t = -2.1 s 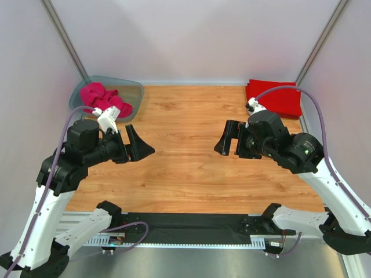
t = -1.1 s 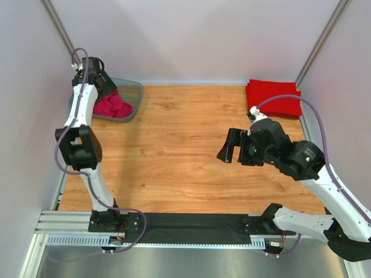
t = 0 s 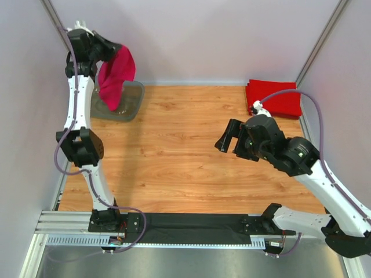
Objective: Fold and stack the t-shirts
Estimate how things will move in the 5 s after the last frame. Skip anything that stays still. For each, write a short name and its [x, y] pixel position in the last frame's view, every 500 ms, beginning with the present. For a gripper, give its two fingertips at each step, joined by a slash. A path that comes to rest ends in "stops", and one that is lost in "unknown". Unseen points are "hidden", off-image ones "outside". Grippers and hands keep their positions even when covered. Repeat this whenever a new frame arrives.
magenta t-shirt: [115, 75] [217, 111] [223, 192] [223, 192] [224, 189] [230, 168] [231, 169] [231, 169] [231, 169] [226, 163] [221, 158]
robot's left gripper: [121, 45]/[121, 45] [177, 78]/[177, 78] [169, 173]/[180, 170] [175, 173]/[186, 171] [188, 169]/[188, 169] [186, 145]/[188, 145] [181, 156]/[188, 155] [184, 149]/[190, 147] [192, 145]/[194, 144] [187, 136]/[187, 136] [156, 133]/[156, 133]
robot's right gripper: [216, 144]/[237, 150] [251, 158]/[269, 163] [243, 177]/[263, 183] [234, 166]/[247, 170] [236, 170]/[246, 173] [247, 140]/[251, 141] [226, 143]/[237, 144] [205, 139]/[213, 138] [207, 139]/[207, 139] [231, 122]/[231, 122] [275, 121]/[275, 121]

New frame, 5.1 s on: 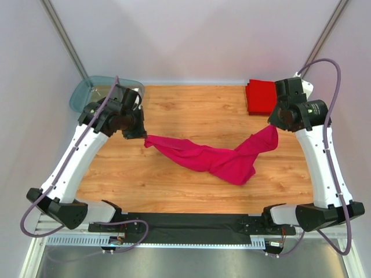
magenta t-shirt: [219, 156] [207, 166] [208, 169] [208, 169] [208, 169] [208, 169] [212, 166] [213, 165] [209, 169] stops
robot's left gripper: [146, 136]/[146, 136] [129, 158]/[129, 158] [140, 173]/[140, 173] [142, 172]/[142, 172] [146, 171]/[146, 171] [147, 170]/[147, 170] [144, 158]/[144, 158] [137, 142]/[137, 142] [140, 164]/[148, 162] [187, 150]/[194, 155] [195, 156]/[197, 157]
robot's right gripper: [277, 123]/[277, 123] [284, 150]/[284, 150] [263, 157]/[271, 162] [272, 175]/[279, 182] [272, 181]/[276, 186] [273, 183]/[274, 184] [290, 163]/[290, 163] [306, 144]/[306, 144] [282, 180]/[282, 180] [277, 183]/[277, 183] [277, 184]/[277, 184]

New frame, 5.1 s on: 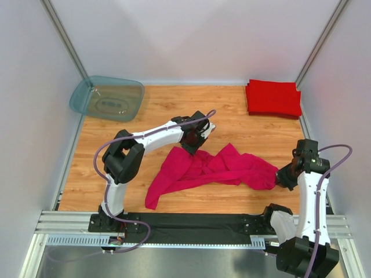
magenta t-shirt: [208, 171] [201, 168] [200, 171] [200, 172] [200, 172] [199, 170] [193, 161] [195, 161] [203, 168] [216, 167] [219, 145]
robot's left gripper: [193, 154]/[193, 154] [133, 150]/[133, 150] [132, 157]/[141, 156] [142, 147]/[150, 147] [142, 152]/[148, 152] [146, 154]/[146, 154] [130, 109]/[130, 109] [88, 105]/[88, 105] [126, 126]/[126, 126] [161, 103]/[161, 103] [146, 81]/[146, 81]
robot's right gripper: [277, 183]/[277, 183] [280, 175]/[280, 175] [274, 171]/[274, 171] [271, 175]/[271, 175] [272, 175]/[272, 175] [273, 173]/[273, 173] [297, 122]/[297, 122] [326, 106]/[326, 106] [312, 133]/[312, 133] [307, 153]/[307, 153] [318, 144]/[318, 144]

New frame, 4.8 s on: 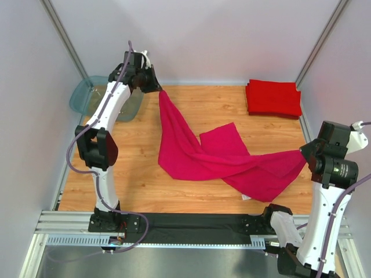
magenta t-shirt: [221, 156] [209, 135] [210, 151] [211, 165] [212, 165] [212, 164] [212, 164] [218, 162] [219, 150] [194, 140] [206, 162]
robot's left gripper: [162, 89]/[162, 89] [117, 85]/[117, 85] [125, 97]/[125, 97] [156, 108]/[160, 108] [158, 171]/[163, 174] [165, 190]/[169, 194] [164, 194]/[168, 198] [162, 190]/[162, 190] [147, 94]/[147, 94] [69, 108]/[69, 108] [89, 100]/[89, 100]
robot's right gripper: [309, 151]/[309, 151] [323, 141]/[323, 141] [323, 142]/[323, 142] [304, 159]/[304, 159] [300, 149]/[300, 149] [298, 148]/[298, 148] [298, 148]/[298, 148] [298, 147]/[298, 147] [317, 101]/[317, 101] [339, 125]/[339, 125] [336, 107]/[336, 107]

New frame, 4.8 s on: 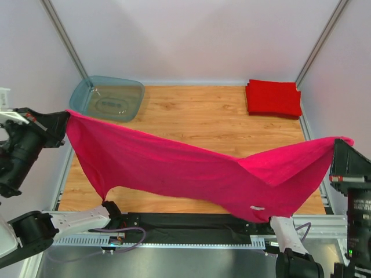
magenta t-shirt: [208, 171] [199, 148] [185, 128] [187, 128] [200, 111] [210, 169] [200, 175] [185, 165] [183, 162] [181, 168] [181, 170]
robot's left gripper: [71, 109]/[71, 109] [123, 94]/[123, 94] [121, 97]/[121, 97] [118, 101]/[118, 101] [91, 86]/[91, 86] [55, 118]/[55, 118] [99, 103]/[99, 103] [121, 117]/[121, 117] [118, 112]/[118, 112] [113, 120]/[113, 120] [110, 129]/[110, 129]
robot's right gripper: [343, 135]/[343, 135] [290, 76]/[290, 76] [245, 74]/[245, 74] [243, 86]/[243, 86] [298, 66]/[298, 66] [366, 147]/[366, 147] [291, 78]/[291, 78] [248, 105]/[248, 105] [242, 103]/[242, 103] [245, 127]/[245, 127] [241, 156]/[241, 156]

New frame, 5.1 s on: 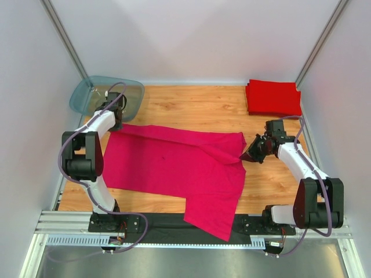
magenta t-shirt: [181, 170] [181, 171] [181, 171] [184, 171] [195, 171] stops
robot's left gripper: [110, 130]/[110, 130] [101, 131]/[107, 131] [120, 150]/[126, 148] [127, 148]/[132, 145] [123, 136]/[128, 133] [130, 127]/[134, 124] [135, 131]/[138, 129] [134, 130]/[137, 128] [135, 128]/[139, 126] [136, 122]/[140, 118] [134, 130]/[139, 127]
robot's right gripper: [240, 158]/[240, 158] [239, 164]/[241, 166] [233, 173]/[235, 175] [245, 175]/[248, 176] [258, 144]/[264, 148] [249, 131]/[255, 135] [251, 139]/[253, 140] [257, 144]/[257, 144] [259, 139]/[262, 140] [225, 157]/[226, 157] [229, 159]/[230, 159]

